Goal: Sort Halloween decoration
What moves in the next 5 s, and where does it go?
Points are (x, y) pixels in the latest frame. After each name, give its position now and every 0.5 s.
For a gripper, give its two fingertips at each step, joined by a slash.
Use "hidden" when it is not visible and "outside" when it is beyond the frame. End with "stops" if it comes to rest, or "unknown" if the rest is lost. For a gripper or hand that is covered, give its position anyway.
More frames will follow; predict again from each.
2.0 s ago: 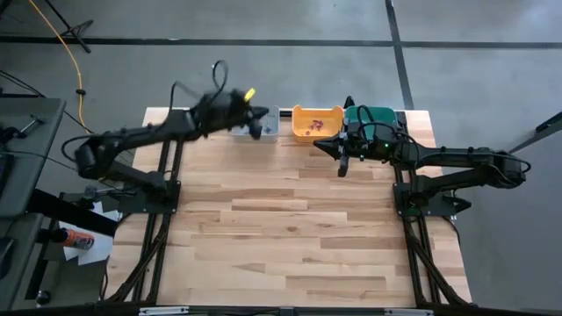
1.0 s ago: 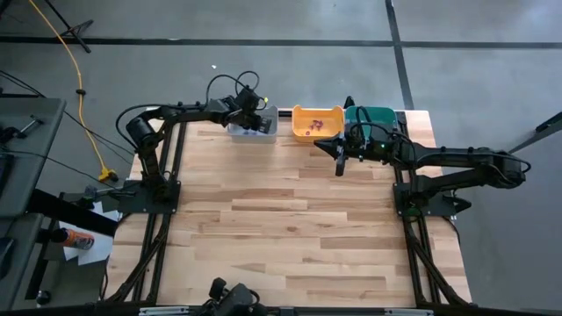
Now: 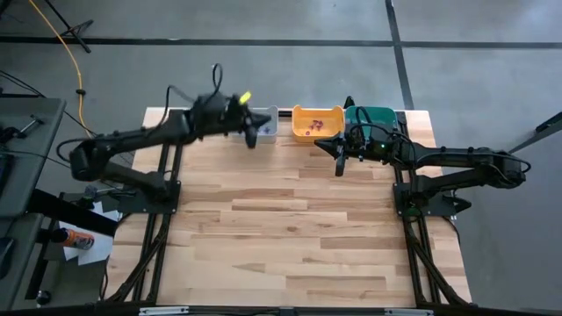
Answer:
robot's left gripper: (270, 117)/(271, 118) (258, 160)/(258, 160) (234, 151)/(234, 151) (236, 158)/(236, 158) (236, 157)/(236, 157) (226, 149)/(226, 149) (222, 149)/(222, 149) (209, 150)/(209, 150) (210, 154)/(210, 154) (222, 165)/(222, 165) (223, 168)/(223, 168)
robot's right gripper: (315, 142)/(315, 142) (314, 145)/(314, 145) (314, 148)/(314, 148) (315, 147)/(315, 147) (317, 143)/(317, 143) (317, 143)/(317, 143) (316, 145)/(316, 145) (316, 145)/(316, 145) (316, 145)/(316, 145) (315, 152)/(315, 152) (335, 158)/(335, 158)

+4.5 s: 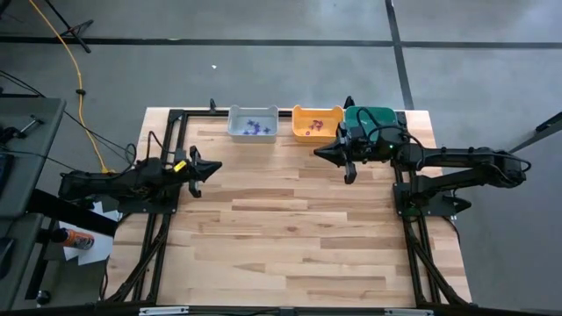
robot's right gripper: (315, 152)/(315, 152) (335, 158)/(335, 158) (340, 160)/(340, 160) (342, 168)/(342, 168) (340, 179)/(340, 179) (352, 174)/(352, 174) (353, 177)/(353, 177) stops

